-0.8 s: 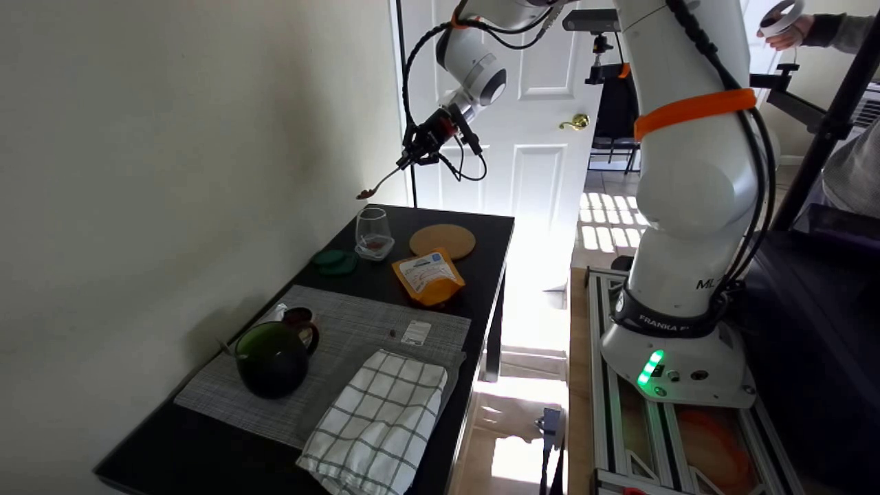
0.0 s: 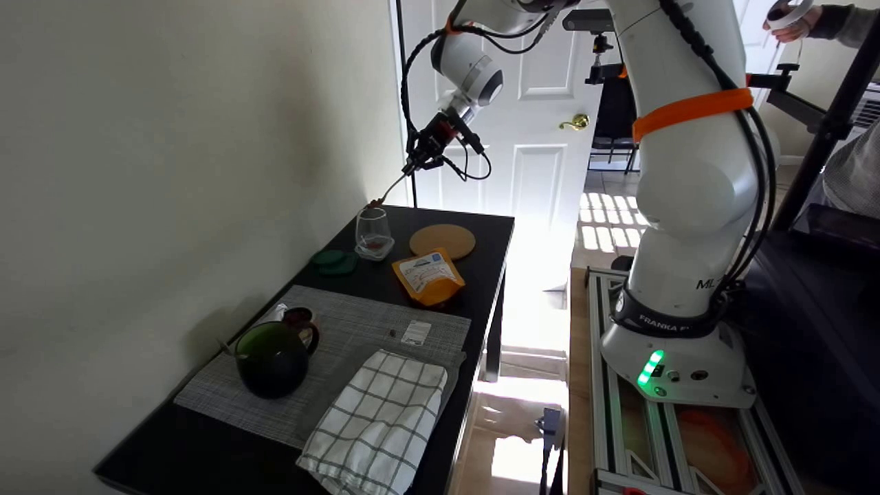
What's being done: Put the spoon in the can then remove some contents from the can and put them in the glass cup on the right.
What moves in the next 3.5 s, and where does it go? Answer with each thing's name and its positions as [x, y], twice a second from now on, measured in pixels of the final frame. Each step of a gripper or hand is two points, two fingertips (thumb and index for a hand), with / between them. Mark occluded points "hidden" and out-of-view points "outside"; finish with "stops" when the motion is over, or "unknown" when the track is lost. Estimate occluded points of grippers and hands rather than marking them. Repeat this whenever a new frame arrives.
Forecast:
metal spoon: [388, 191] [386, 195] [384, 199] [382, 202] [381, 207] [379, 211] [378, 215] [377, 218]
human hand: [780, 8]/[763, 25] [781, 6]/[765, 21] [782, 4]/[766, 17] [784, 2]/[767, 14] [785, 10]/[768, 23] [786, 19]/[768, 31] [787, 26]/[769, 39] outside
gripper: [407, 176]/[405, 174] [399, 177]/[396, 176] [394, 180]/[392, 179] [397, 178]/[395, 177] [380, 176]/[378, 175] [383, 184]/[380, 184] [387, 187]/[382, 187] [393, 185]/[372, 187]

